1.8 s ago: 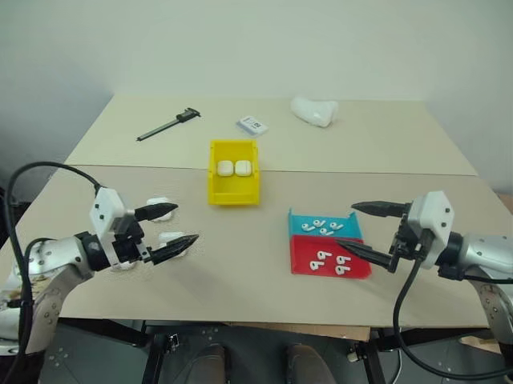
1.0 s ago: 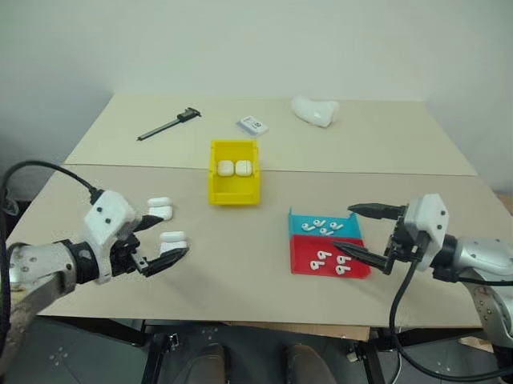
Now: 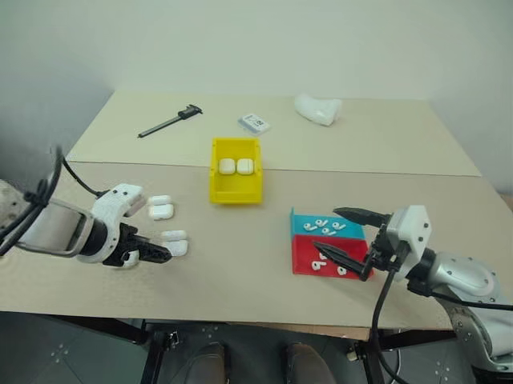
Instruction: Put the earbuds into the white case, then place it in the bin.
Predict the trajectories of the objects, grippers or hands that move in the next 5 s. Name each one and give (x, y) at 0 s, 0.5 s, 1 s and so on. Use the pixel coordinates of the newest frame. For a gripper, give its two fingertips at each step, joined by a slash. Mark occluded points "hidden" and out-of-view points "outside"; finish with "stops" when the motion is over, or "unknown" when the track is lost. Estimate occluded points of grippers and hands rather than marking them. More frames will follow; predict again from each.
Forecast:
white earbud charging case: (173, 244) (173, 244) (173, 244) (173, 244) (173, 244) (173, 244) (173, 244) (168, 199) (187, 194) (202, 232) (205, 250)
left gripper: (151, 242)/(172, 257) (164, 238)/(186, 249) (167, 240)/(191, 247) (166, 241)/(191, 243) (165, 243)/(191, 243) (165, 244)/(190, 244) (164, 246)/(190, 245) (158, 205)/(186, 206) (182, 190)/(200, 209) (204, 218)/(201, 248) (205, 236)/(196, 267)
right gripper: (333, 210)/(313, 243) (330, 212)/(307, 242) (326, 217)/(301, 243) (325, 219)/(299, 245) (323, 220)/(298, 247) (322, 221)/(296, 248) (321, 222)/(295, 249) (320, 222)/(295, 248) (324, 216)/(298, 244) (322, 215)/(295, 243) (319, 217)/(291, 245)

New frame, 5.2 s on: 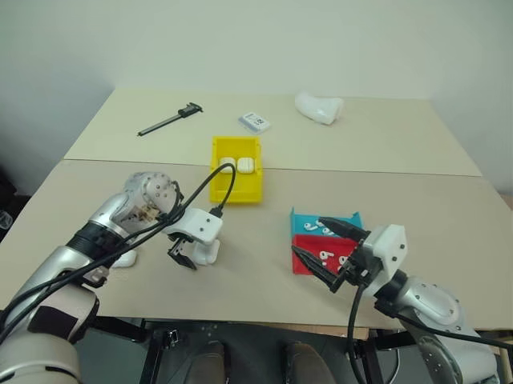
white earbud charging case: (206, 251) (205, 251) (204, 251) (202, 251) (201, 251) (199, 251) (198, 251) (198, 251) (201, 251) (205, 248) (237, 185)
left gripper: (204, 238)/(196, 269) (204, 238)/(198, 265) (203, 238)/(198, 267) (203, 239)/(199, 268) (202, 239)/(200, 269) (200, 239)/(196, 269) (199, 239)/(194, 268) (197, 239)/(192, 267) (198, 238)/(194, 267) (202, 236)/(202, 264) (232, 176)/(247, 206)
right gripper: (318, 218)/(291, 246) (315, 219)/(288, 246) (314, 219)/(288, 246) (314, 215)/(288, 243) (313, 213)/(288, 241) (314, 214)/(289, 242) (313, 217)/(288, 244) (313, 218)/(287, 245) (314, 219)/(287, 246) (315, 221)/(289, 248) (330, 200)/(303, 231)

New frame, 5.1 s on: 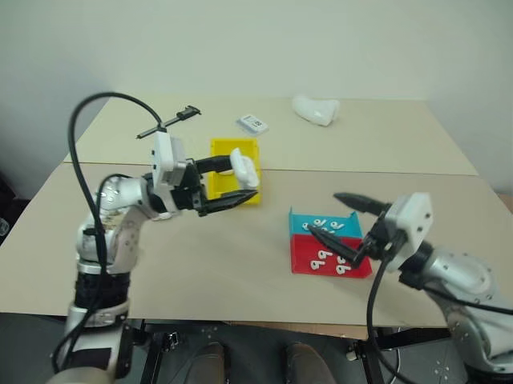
white earbud charging case: (244, 170) (284, 191) (273, 195) (269, 195) (267, 196) (266, 198) (269, 199) (283, 205) (288, 205) stops
white earbud: (342, 270) (342, 270) (342, 270) (342, 270) (342, 270) hidden hidden (337, 165) (315, 165) (294, 188) (294, 195)
left gripper: (240, 161)/(258, 191) (277, 183)/(297, 218) (268, 185)/(287, 222) (264, 185)/(284, 221) (263, 187)/(283, 222) (261, 188)/(281, 223) (264, 189)/(284, 225) (278, 192)/(296, 233) (284, 193)/(300, 234) stops
right gripper: (333, 195)/(307, 226) (333, 210)/(328, 238) (337, 236)/(334, 261) (341, 254)/(339, 271) (342, 261)/(340, 275) (341, 263)/(340, 272) (341, 249)/(339, 256) (337, 173)/(332, 181) (314, 156)/(308, 165) (294, 177)/(288, 190) (303, 176)/(294, 200)

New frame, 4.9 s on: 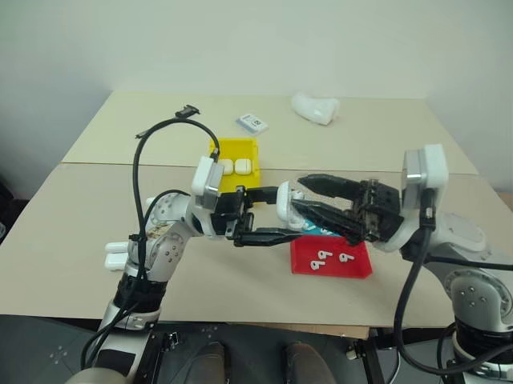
white earbud charging case: (290, 206) (285, 200) (276, 195) (267, 192) (265, 191) (264, 190) (266, 192) (274, 185) (288, 185) stops
white earbud: (295, 196) (290, 192) (280, 187) (270, 183) (268, 182) (267, 182) (269, 183) (277, 176) (293, 177) stops
white earbud: hidden (336, 226) (336, 226) (336, 226) (336, 225) (335, 225) (335, 208) (334, 138) (300, 168) (297, 191) (297, 192)
left gripper: (287, 194)/(303, 234) (280, 190)/(297, 228) (270, 186)/(289, 222) (261, 183)/(283, 217) (259, 182)/(281, 216) (258, 182)/(281, 215) (260, 183)/(282, 217) (268, 176)/(288, 210) (283, 176)/(303, 211) stops
right gripper: (297, 180)/(290, 202) (324, 159)/(309, 191) (332, 181)/(325, 206) (332, 209)/(335, 225) (331, 218)/(336, 228) (332, 221)/(336, 227) (334, 204)/(335, 212) (338, 130)/(329, 140) (302, 161)/(295, 172) (300, 183)/(293, 197) (304, 187)/(298, 209)

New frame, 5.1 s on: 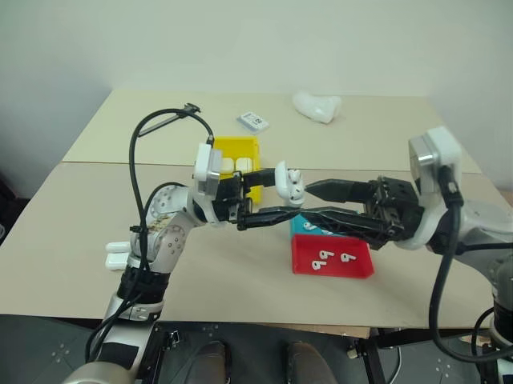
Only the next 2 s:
white earbud charging case: (290, 185) (305, 190) (304, 184) (279, 175) (249, 171)
white earbud: (294, 176) (308, 184) hidden hidden hidden
white earbud: (297, 193) (312, 198) hidden hidden hidden
left gripper: (285, 176)/(303, 210) (301, 181)/(319, 213) (298, 175)/(318, 203) (272, 166)/(291, 182) (240, 163)/(258, 162)
right gripper: (305, 188)/(299, 211) (292, 180)/(290, 185) (297, 173)/(295, 177) (300, 179)/(299, 182) (288, 190)/(286, 192)

